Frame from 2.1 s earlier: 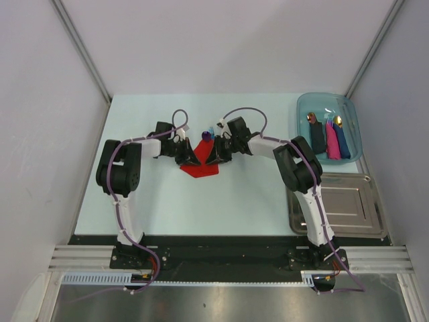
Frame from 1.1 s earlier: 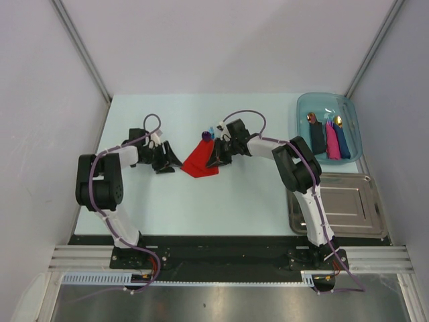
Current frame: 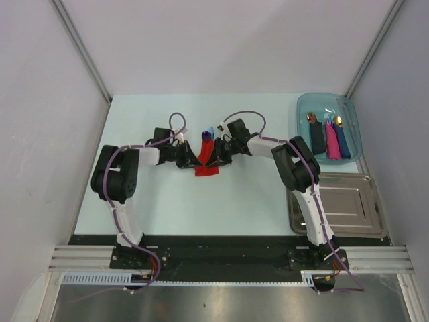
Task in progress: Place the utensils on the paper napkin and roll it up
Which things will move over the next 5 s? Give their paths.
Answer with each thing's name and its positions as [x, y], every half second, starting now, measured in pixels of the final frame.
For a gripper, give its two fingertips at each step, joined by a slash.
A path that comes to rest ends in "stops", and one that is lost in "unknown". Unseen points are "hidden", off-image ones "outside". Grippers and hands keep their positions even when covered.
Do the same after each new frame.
robot's left gripper: [203, 165]/[203, 165] [206, 164]/[206, 164] [204, 165]/[204, 165] [204, 165]/[204, 165] [204, 165]/[204, 165] [208, 165]/[208, 165] [212, 162]/[212, 162] [216, 160]/[216, 160] [218, 162]/[218, 162] [219, 160]/[219, 160] [219, 163]/[226, 158]
robot's right gripper: [207, 167]/[207, 167] [207, 167]/[207, 167] [207, 162]/[208, 162] [210, 146]/[212, 147] [210, 153]/[211, 153] [210, 154]/[211, 154] [210, 154]/[211, 154] [210, 154]/[211, 154] [210, 154]/[211, 154] [210, 154]/[211, 154] [212, 151]/[216, 152]

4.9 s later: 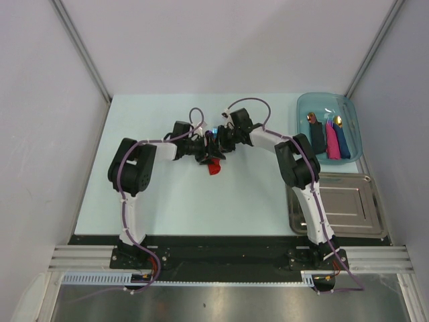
robot's left gripper: [219, 163]/[225, 159] [219, 163]/[227, 158] [219, 163]/[227, 159] [219, 163]/[225, 159] [215, 162]/[220, 158] [217, 159]/[218, 159] [217, 168]/[217, 168] stops
robot's right gripper: [211, 152]/[214, 153] [216, 148]/[224, 152] [215, 150]/[223, 156] [217, 154]/[219, 155] [221, 158]/[221, 158] [221, 158]/[221, 158] [223, 159]/[223, 159] [224, 147]/[229, 150] [212, 140]/[219, 140] [216, 148]/[216, 148] [218, 145]/[219, 145]

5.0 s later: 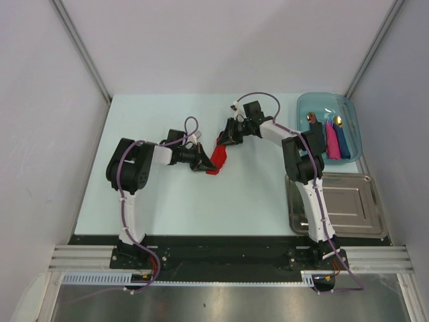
robot's left gripper: [216, 168]/[216, 168] [216, 169]/[216, 169] [213, 156]/[214, 155] [216, 157]/[217, 157] [220, 167]/[220, 167] [219, 167]/[219, 167] [217, 167]/[217, 167] [217, 167]/[217, 167] [217, 167]/[217, 167] [214, 171]/[214, 170] [213, 175]/[213, 175]
robot's right gripper: [218, 145]/[219, 145] [220, 148]/[220, 148] [219, 148]/[219, 148] [220, 148]/[220, 148] [219, 146]/[221, 147] [223, 139]/[225, 139] [219, 146]/[221, 147] [225, 146]/[228, 146] [214, 147]/[217, 148] [217, 153]/[219, 154] [217, 154]/[218, 154]

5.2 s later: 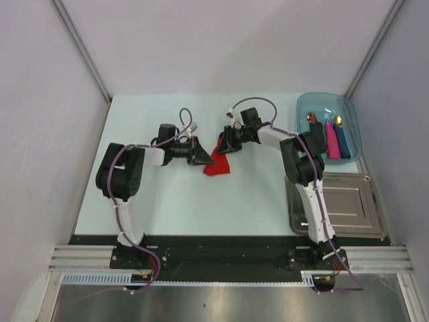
red paper napkin: [219, 160] [218, 158] [218, 158] [218, 158] [218, 158] [217, 158] [217, 153] [220, 141] [222, 132] [218, 150] [216, 159]
purple spoon: [218, 152] [218, 152] [218, 152] [218, 152] [218, 152] [218, 151] [218, 145] [219, 130] [219, 119] [213, 137] [210, 148]
blue fork: [220, 150] [220, 150] [220, 150] [220, 150] [220, 150] [219, 149] [219, 142] [219, 127] [219, 116] [213, 135] [210, 146]
robot's left gripper: [214, 162]/[215, 162] [217, 168]/[217, 168] [216, 168]/[216, 168] [216, 168]/[216, 168] [216, 168]/[216, 168] [215, 166]/[216, 165] [204, 151]/[211, 147] [197, 139]/[209, 137] [182, 103]/[196, 114] [204, 128]/[208, 147] [211, 146]/[211, 155]
robot's right gripper: [217, 154]/[218, 154] [216, 152]/[218, 153] [224, 143]/[232, 146] [222, 147]/[227, 149] [223, 150]/[224, 150] [222, 148]/[222, 148] [222, 143]/[222, 143] [220, 131]/[220, 131] [223, 110]/[223, 110] [217, 131]/[217, 131] [211, 144]/[211, 144]

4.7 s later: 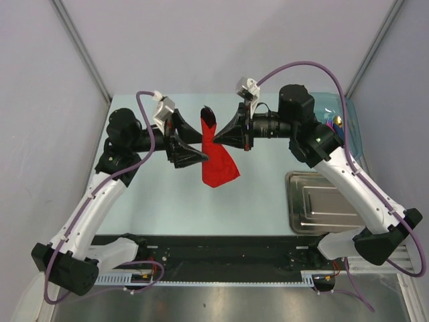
red paper napkin: [216, 158] [217, 160] [215, 146] [211, 124] [208, 117] [205, 115] [205, 113] [209, 108] [208, 110] [207, 111] [205, 111]
purple spoon: [210, 146] [210, 150] [206, 136] [200, 115] [199, 108] [199, 107] [198, 105] stops
blue fork: [210, 144] [210, 148] [206, 135] [201, 113] [200, 106] [199, 105] [199, 103] stops
robot's left gripper: [209, 140]/[210, 156] [212, 148]/[212, 152] [208, 138]/[208, 138] [202, 109]/[202, 109] [201, 104]/[201, 104] [201, 104]/[201, 104] [202, 102]/[202, 102] [196, 98]/[196, 98] [196, 98]/[196, 98] stops
robot's right gripper: [213, 139]/[213, 139] [211, 144]/[211, 144] [214, 136]/[220, 125] [218, 119]/[223, 112] [212, 126]/[220, 116] [204, 133]/[209, 123] [199, 139]/[204, 130] [232, 95]/[243, 87] [216, 103]/[217, 101] [209, 120]/[213, 113] [206, 122]/[213, 111]

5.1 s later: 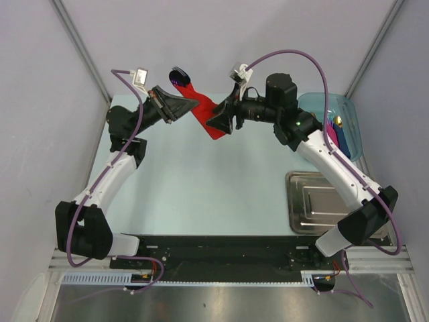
red paper napkin: [204, 111] [202, 111] [202, 113] [203, 112] [205, 109] [206, 106] [207, 106] [209, 105] [211, 105] stops
purple spoon: [196, 103] [197, 104] [198, 105] [200, 105] [202, 102] [203, 98] [204, 98] [205, 97] [207, 97] stops
blue fork: [197, 101] [198, 102] [199, 103] [201, 103] [203, 99] [206, 95] [206, 94] [207, 94] [209, 94] stops
robot's left gripper: [198, 100]/[198, 100] [199, 101]/[199, 101] [200, 102]/[200, 102] [201, 104]/[201, 104] [201, 109]/[203, 113] [209, 108]/[209, 108] [210, 108]/[210, 108] [211, 108]/[211, 108] [213, 104]/[213, 108] [214, 103]/[214, 103] [215, 101]/[215, 101]
robot's right gripper: [206, 122]/[213, 111] [203, 123]/[209, 113] [202, 126]/[205, 119] [202, 126]/[202, 126] [206, 119]/[206, 119] [206, 118]/[206, 118] [209, 120]/[212, 116] [208, 127]/[212, 116] [210, 122]/[210, 122] [210, 122]/[210, 122] [213, 120]/[213, 120]

